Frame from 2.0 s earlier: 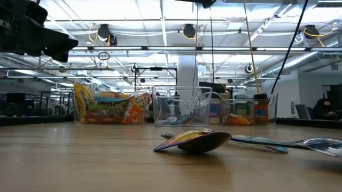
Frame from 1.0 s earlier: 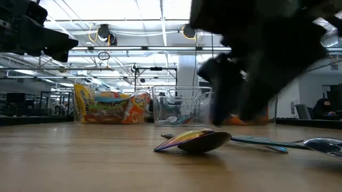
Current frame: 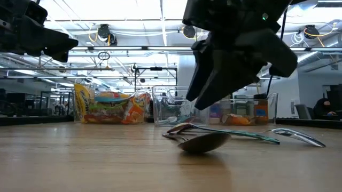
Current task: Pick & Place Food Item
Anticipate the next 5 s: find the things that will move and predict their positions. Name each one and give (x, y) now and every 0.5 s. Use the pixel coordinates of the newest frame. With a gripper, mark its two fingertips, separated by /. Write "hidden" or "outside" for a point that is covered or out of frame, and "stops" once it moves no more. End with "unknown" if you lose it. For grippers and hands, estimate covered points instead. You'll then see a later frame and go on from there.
iridescent spoon with teal handle: (223, 133) (223, 133) (229, 134) (232, 134) (231, 134) (224, 131) (197, 116) (181, 58) (178, 54) (183, 84) (185, 103)
shiny silver spoon: (261, 135) (261, 135) (263, 136) (266, 136) (269, 137) (269, 136) (248, 129) stops
dark metal spoon: (198, 142) (198, 142) (199, 143) (200, 143) (200, 143) (200, 143) (235, 155) stops
robot's right gripper: (198, 106)/(191, 98) (183, 116)/(184, 113) (194, 121)/(191, 122) (192, 110)/(189, 108) (194, 129)/(192, 122) (191, 125)/(190, 123) (172, 111)/(172, 110) (145, 36)/(145, 36) (171, 26)/(171, 26) (178, 80)/(178, 80) (181, 91)/(181, 91)

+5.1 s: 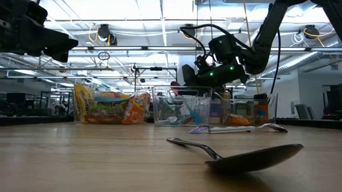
iridescent spoon with teal handle: (185, 103) (181, 119) stops
shiny silver spoon: (248, 129) (248, 129) (248, 129) (248, 129) (252, 129) (258, 129) (242, 96) (226, 64) (211, 32) (196, 40) (181, 48)
robot's right gripper: (181, 91)/(181, 92) (177, 78)/(182, 80) (201, 54)/(201, 59) (247, 102)/(242, 101) (267, 127)/(261, 126) (269, 129)/(268, 129) (259, 112)/(259, 112) (232, 80)/(232, 80) (215, 40)/(215, 40) outside (178, 45)/(178, 45)

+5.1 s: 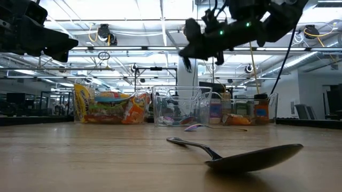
shiny silver spoon: (178, 50) (188, 79) (185, 85) (185, 103) (186, 120) stops
dark metal spoon: (235, 155) (235, 155) (235, 155) (235, 155) (235, 155) (235, 155) (235, 155) (246, 154) (254, 153) (244, 149) (213, 137)
robot's right gripper: (181, 54)/(181, 54) (189, 79)/(189, 79) (191, 90)/(191, 90) (190, 90)/(191, 91) (187, 84)/(191, 86) (183, 36)/(184, 40) (178, 37)/(172, 49) (195, 127)/(181, 130) (184, 116)/(174, 119) (184, 133)/(175, 136) (183, 123)/(181, 118)

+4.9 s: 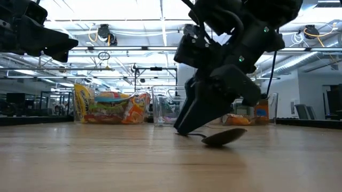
dark metal spoon: (213, 137) (214, 137) (212, 136) (210, 136) (209, 136) (210, 135) (261, 134) (259, 134) (236, 133) (205, 131) (202, 131)
robot's right gripper: (182, 131)/(179, 127) (202, 75)/(194, 88) (245, 119)/(229, 128) (240, 138)/(229, 139) (200, 117)/(196, 116) (203, 139)/(195, 136) (241, 129)/(233, 126) (262, 124)/(244, 120) (235, 135)/(222, 129) (210, 127)/(210, 125) (201, 107)/(194, 106)

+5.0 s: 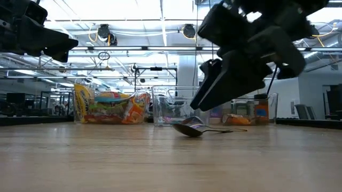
dark metal spoon: (202, 131) (201, 127) (206, 127) (181, 83) (167, 52) (188, 77) (188, 71) (189, 80) (192, 90) (193, 102) (191, 113)
robot's right gripper: (201, 107)/(194, 106) (191, 134)/(187, 128) (187, 129)/(187, 128) (154, 55)/(154, 55) (152, 27)/(152, 27) (177, 61)/(177, 61) (180, 56)/(180, 56) (180, 61)/(180, 61) (181, 74)/(181, 74) (182, 75)/(184, 77) (170, 40)/(174, 45)

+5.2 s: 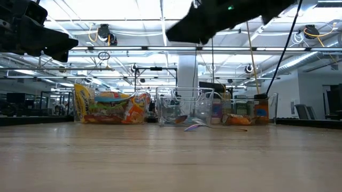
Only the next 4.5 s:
slender purple iridescent spoon: (215, 128) (215, 128) (212, 128) (210, 128) (210, 129) (206, 130) (198, 116) (191, 100) (189, 85) (191, 90)
robot's right gripper: (166, 35)/(169, 40) (203, 92)/(201, 93) (202, 127)/(201, 125) (205, 121)/(202, 121) (203, 123)/(200, 120) (205, 139)/(203, 137) (202, 137)/(202, 136) (173, 77)/(173, 77) (173, 57)/(173, 58) (184, 86)/(185, 86)

